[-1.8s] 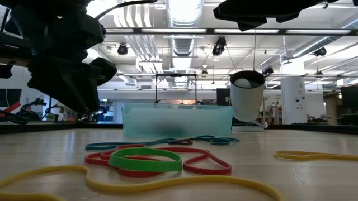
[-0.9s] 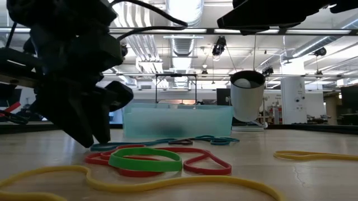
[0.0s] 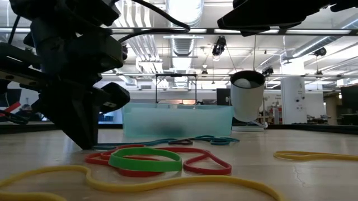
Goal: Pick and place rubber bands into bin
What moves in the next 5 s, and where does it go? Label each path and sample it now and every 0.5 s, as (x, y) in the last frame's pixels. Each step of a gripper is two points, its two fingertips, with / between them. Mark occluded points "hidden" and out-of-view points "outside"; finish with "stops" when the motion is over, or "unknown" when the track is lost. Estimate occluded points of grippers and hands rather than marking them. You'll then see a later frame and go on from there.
blue rubber band: (131, 144) (129, 142) (134, 128) (129, 106) (133, 79) (139, 73) (145, 92) (151, 104) hidden hidden hidden
robot's left gripper: (89, 156)/(87, 156) (84, 145)/(84, 145) (96, 111)/(96, 111) (108, 70)/(108, 70) (126, 31)/(126, 31) (138, 34)/(138, 34) (148, 69)/(148, 69) (152, 80)/(152, 80) (152, 79)/(152, 81) (138, 72)/(134, 73) outside
robot's right gripper: (224, 25)/(220, 27) (224, 26)/(221, 28) (225, 28)/(221, 30) (225, 29)/(222, 31) (225, 29)/(222, 31) (225, 29)/(222, 31) (226, 31)/(222, 32) (226, 31)/(222, 33) (239, 58)/(235, 59) (241, 90)/(239, 90) (225, 120)/(223, 119)

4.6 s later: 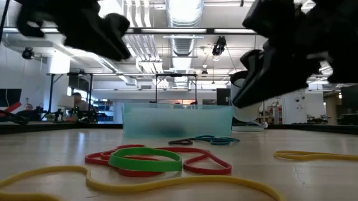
blue rubber band: (215, 140) (216, 140) (216, 140) (217, 140) (218, 141) (211, 130) (187, 95) (176, 78) (185, 97) (196, 108) hidden
robot's left gripper: (132, 61)/(126, 61) outside outside outside outside outside outside (79, 2)/outside stops
robot's right gripper: (237, 103)/(235, 102) (223, 126)/(221, 125) (218, 139)/(216, 138) (218, 143)/(217, 141) (222, 146)/(222, 146) (210, 125)/(210, 125) (183, 74)/(183, 74) (171, 43)/(171, 43) (187, 77)/(187, 77) (195, 92)/(195, 92) (183, 91)/(184, 91)

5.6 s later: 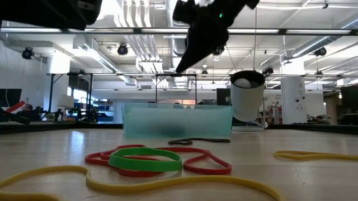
wide green rubber band: (145, 160) (145, 160) (145, 160) (145, 160) (145, 160) (145, 160) (146, 160) (143, 144) (141, 129) (148, 95) (155, 80)
robot's left gripper: (84, 25)/(69, 23) (88, 70)/(67, 73) (73, 86)/(35, 87) (120, 132)/(96, 139) (125, 130)/(100, 135) (125, 132)/(101, 137) (135, 163)/(111, 172) (120, 170)/(119, 170) (124, 126)/(123, 127) (140, 85)/(140, 85) (158, 60)/(158, 61)
robot's right gripper: (178, 73)/(177, 73) (211, 32)/(205, 35) (242, 3)/(234, 6) outside outside outside (257, 2)/(248, 5) (257, 4)/(249, 7) (259, 11)/(252, 14) (257, 15)/(250, 17) (259, 19)/(251, 21)

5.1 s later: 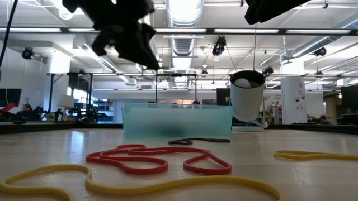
wide green rubber band: (156, 80) (154, 97) (153, 111) hidden hidden hidden hidden hidden hidden hidden hidden
robot's left gripper: (159, 66)/(158, 67) (151, 98)/(151, 98) (149, 101)/(149, 101) (149, 100)/(148, 103) (145, 77)/(140, 77) (105, 18)/(90, 13) outside stops
robot's right gripper: (259, 20)/(251, 22) (259, 20)/(252, 22) (258, 20)/(251, 22) (257, 24)/(250, 26) (223, 86)/(221, 85) (223, 119)/(220, 117) (229, 131)/(225, 129) (221, 146)/(218, 142) (218, 150)/(217, 146) (224, 153)/(224, 153) (218, 142)/(218, 142)

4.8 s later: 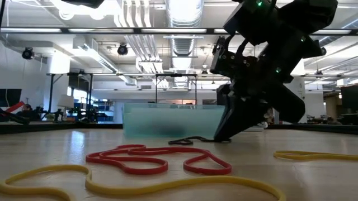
black rubber band: (198, 141) (192, 133) (186, 109) (180, 75) (179, 87) (189, 107) hidden hidden hidden hidden hidden
robot's left gripper: outside outside outside (92, 5)/outside (91, 7)/(71, 2) (91, 8)/(71, 2) (90, 12)/(70, 6) (100, 29)/(79, 25) (134, 63)/(114, 66) (166, 103)/(156, 107) (180, 108)/(169, 110)
robot's right gripper: (223, 150)/(223, 150) (207, 123)/(207, 123) (195, 83)/(195, 83) (177, 37)/(177, 37) (178, 57)/(178, 57) (192, 89)/(192, 89) (192, 98)/(193, 97) (191, 82)/(190, 82) (222, 47)/(215, 50) (265, 18)/(254, 23) outside

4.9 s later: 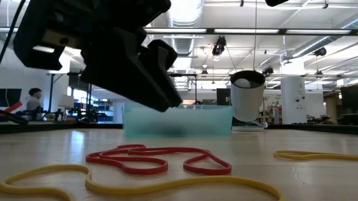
red rubber band: (186, 159) (186, 159) (186, 159) (186, 159) (186, 159) (186, 159) (186, 159) (185, 160) (184, 156) (187, 129) (185, 82)
robot's left gripper: (175, 108)/(164, 110) (191, 129)/(182, 134) (192, 132)/(184, 137) (193, 142)/(186, 147) (197, 150)/(189, 155) (197, 151)/(188, 155) (196, 151)/(188, 156) (185, 159)/(183, 160) (191, 144)/(191, 144) (198, 94)/(198, 94) (185, 31)/(185, 31)

